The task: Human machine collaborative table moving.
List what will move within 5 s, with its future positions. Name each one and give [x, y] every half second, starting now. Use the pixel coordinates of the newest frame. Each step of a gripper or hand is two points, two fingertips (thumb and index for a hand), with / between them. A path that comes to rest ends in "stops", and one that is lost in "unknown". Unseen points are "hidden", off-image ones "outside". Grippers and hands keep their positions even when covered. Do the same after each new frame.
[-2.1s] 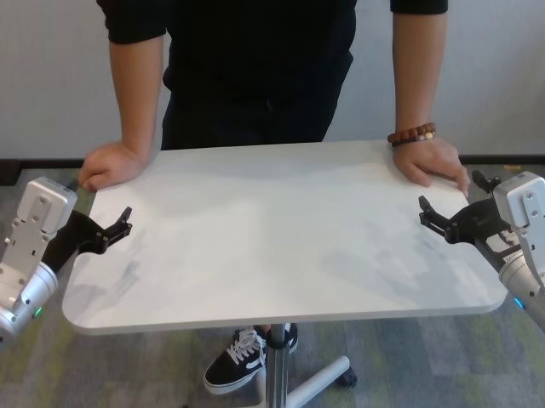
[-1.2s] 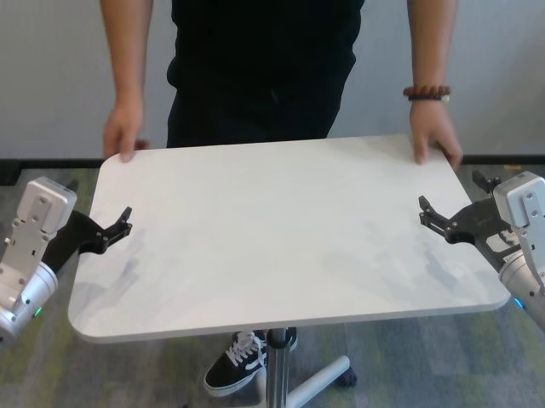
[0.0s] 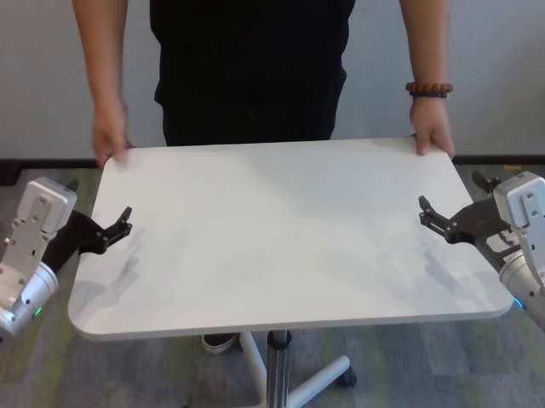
hand on the left: [122, 161]/[101, 167] [127, 163]/[104, 166] [129, 163]/[106, 164] [130, 162]/[109, 161] [129, 160]/[109, 159] [131, 161]/[110, 160] [132, 159]/[110, 160] [131, 157]/[109, 161] stops
hand on the right: [422, 154]/[452, 158] [421, 153]/[451, 157] [422, 154]/[452, 157] [412, 151]/[453, 157] [412, 152]/[453, 158] [412, 154]/[455, 162] [412, 156]/[460, 172] stops
robot's left gripper: [72, 170]/[122, 194] [72, 170]/[122, 194] [72, 170]/[122, 194] [76, 172]/[127, 197] [68, 182]/[120, 210] [38, 197]/[92, 231] [27, 211]/[79, 253] [28, 227]/[76, 271] [28, 258]/[73, 304] [41, 284]/[83, 330] [56, 288]/[96, 333]
robot's right gripper: [421, 195]/[470, 172] [421, 195]/[470, 172] [421, 195]/[470, 172] [428, 191]/[480, 166] [434, 198]/[488, 168] [423, 222]/[475, 186] [408, 252]/[454, 208] [392, 289]/[430, 240] [388, 327]/[418, 272] [389, 351]/[414, 295] [398, 361]/[420, 305]

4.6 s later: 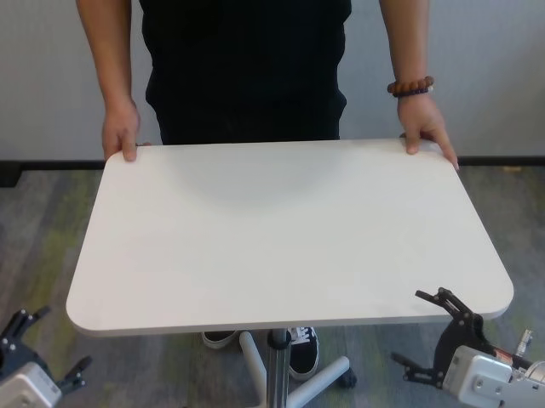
robot's left gripper: [45, 286]/[86, 332] [57, 287]/[98, 332] [60, 283]/[100, 327] [63, 280]/[102, 323] [69, 284]/[107, 327] [75, 286]/[109, 329] [83, 282]/[115, 324] [87, 281]/[118, 322] [90, 282]/[121, 322] [94, 280]/[124, 319] [101, 275]/[130, 314]
robot's right gripper: [390, 354]/[415, 298] [400, 363]/[422, 307] [411, 366]/[430, 311] [422, 362]/[439, 308] [426, 360]/[442, 308] [427, 360]/[442, 308] [428, 355]/[440, 304] [429, 348]/[437, 298] [433, 340]/[439, 292] [435, 336]/[439, 288] [433, 334]/[438, 286]

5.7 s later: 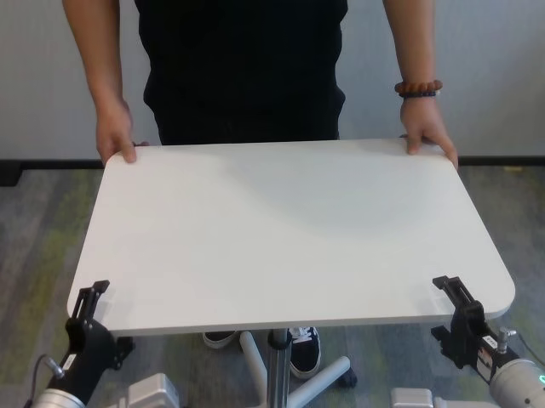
hand on the left: [131, 161]/[106, 166] [133, 161]/[107, 166] [135, 158]/[110, 163] [135, 157]/[111, 161] [135, 157]/[111, 161] [135, 158]/[110, 162] [134, 159]/[108, 164] [133, 161]/[104, 174] [132, 163]/[100, 183] [132, 164]/[94, 190] [132, 163]/[94, 190]
robot's right gripper: [432, 331]/[436, 285] [432, 329]/[434, 284] [431, 330]/[430, 284] [432, 330]/[428, 286] [434, 329]/[429, 285] [432, 327]/[427, 284] [431, 326]/[426, 283] stops

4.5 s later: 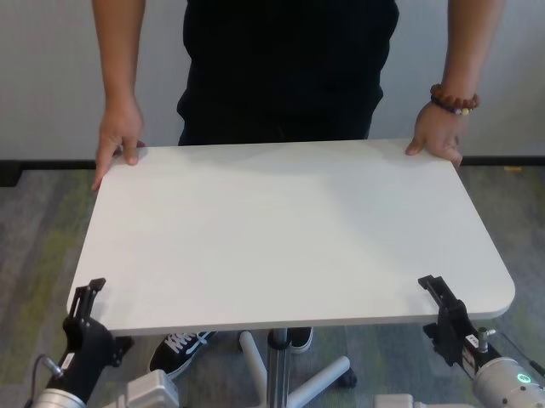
hand on the left: [132, 164]/[94, 190] [132, 163]/[94, 190] [131, 164]/[98, 188] [132, 163]/[101, 179] [133, 162]/[104, 172] [133, 162]/[105, 171] [133, 162]/[105, 171] [133, 162]/[105, 170] [133, 162]/[105, 170] [133, 162]/[105, 170] [124, 161]/[118, 167]
hand on the right: [409, 154]/[458, 166] [409, 154]/[458, 166] [409, 153]/[458, 166] [410, 153]/[458, 167] [410, 154]/[460, 167] [410, 154]/[460, 167] [410, 154]/[460, 167] [410, 154]/[460, 167] [410, 154]/[460, 167] [410, 154]/[460, 167] [430, 161]/[459, 170]
robot's left gripper: [99, 264]/[129, 301] [102, 264]/[131, 301] [104, 266]/[131, 303] [101, 266]/[129, 302] [100, 265]/[128, 301] [101, 265]/[128, 301] [101, 265]/[129, 301] [104, 268]/[127, 298] [109, 274]/[123, 292] [111, 279]/[120, 290] [112, 279]/[119, 290]
robot's right gripper: [425, 328]/[421, 284] [426, 328]/[422, 284] [427, 328]/[423, 284] [426, 327]/[422, 283] [425, 327]/[422, 283] [425, 327]/[422, 283] [425, 326]/[422, 284] [424, 321]/[422, 289] [424, 315]/[423, 296] stops

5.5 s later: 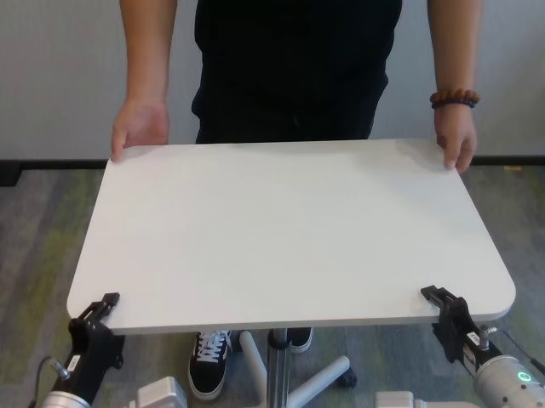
white wheeled table: [285, 248] [284, 249] [282, 250] [277, 246] [270, 231] [269, 218] [269, 207] [271, 201] [273, 197] [275, 193] [277, 193]
hand on the left: [115, 161]/[130, 163] [113, 162]/[129, 163] [112, 162]/[127, 162] [108, 155]/[124, 156] [99, 140]/[117, 140] [98, 129]/[116, 129] [100, 120]/[118, 119] [106, 115]/[122, 114] [111, 112]/[126, 112] [115, 109]/[131, 109] [119, 112]/[135, 111]
hand on the right: [449, 167]/[459, 173] [446, 170]/[458, 173] [442, 171]/[456, 173] [440, 169]/[456, 173] [439, 150]/[451, 156] [438, 137]/[449, 141] [439, 125]/[448, 128] [441, 119]/[446, 122] [439, 117]/[445, 119] stops
robot's left gripper: [112, 279]/[119, 290] [112, 280]/[119, 290] [113, 280]/[120, 290] [108, 271]/[115, 282] [103, 255]/[111, 266] [109, 240]/[117, 251] [123, 230]/[131, 241] [143, 216]/[150, 227] [161, 205]/[167, 216] [172, 203]/[177, 214] [181, 205]/[186, 215]
robot's right gripper: [425, 313]/[423, 298] [423, 315]/[421, 300] [417, 319]/[415, 304] [410, 317]/[408, 302] [402, 301]/[399, 286] [397, 281]/[395, 266] [395, 268]/[392, 253] [394, 256]/[390, 241] [392, 244]/[389, 230] stops

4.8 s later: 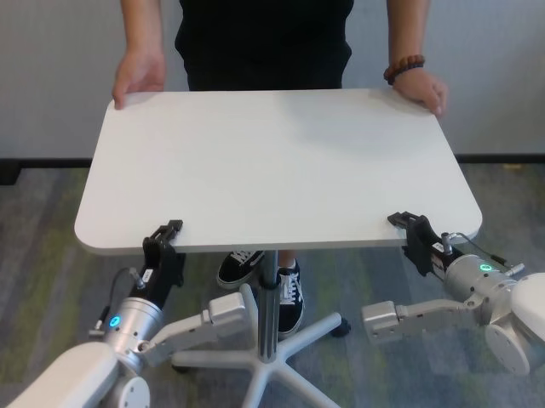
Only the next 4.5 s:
white wheeled table: [276, 190] [278, 195] [279, 197] [279, 199] [279, 199] [278, 199] [275, 199] [273, 199] [268, 201] [264, 202]
hand on the left: [118, 108]/[134, 108] [122, 115]/[137, 114] [124, 118]/[139, 118] [125, 119]/[140, 119] [126, 119]/[138, 119] [129, 116]/[132, 116] [131, 114]/[127, 112] [132, 112]/[122, 110] [128, 114]/[119, 111] [124, 115]/[116, 113]
hand on the right: [437, 113]/[443, 114] [435, 119]/[441, 120] [436, 121]/[442, 122] [436, 124]/[442, 125] [436, 127]/[441, 129] [428, 122]/[435, 124] [415, 113]/[427, 116] [404, 105]/[419, 110] [398, 104]/[414, 109] [392, 103]/[408, 109]
robot's left gripper: [178, 204]/[183, 214] [185, 207]/[190, 217] [189, 209]/[194, 219] [190, 211]/[195, 221] [190, 211]/[195, 221] [190, 210]/[195, 221] [188, 205]/[196, 224] [185, 199]/[198, 229] [181, 196]/[198, 231] [165, 197]/[185, 234]
robot's right gripper: [392, 244]/[388, 230] [393, 246]/[390, 233] [395, 246]/[392, 233] [397, 246]/[393, 232] [398, 246]/[394, 233] [398, 248]/[394, 232] [399, 253]/[392, 227] [401, 258]/[390, 221] [400, 260]/[389, 220] [387, 266]/[376, 225]

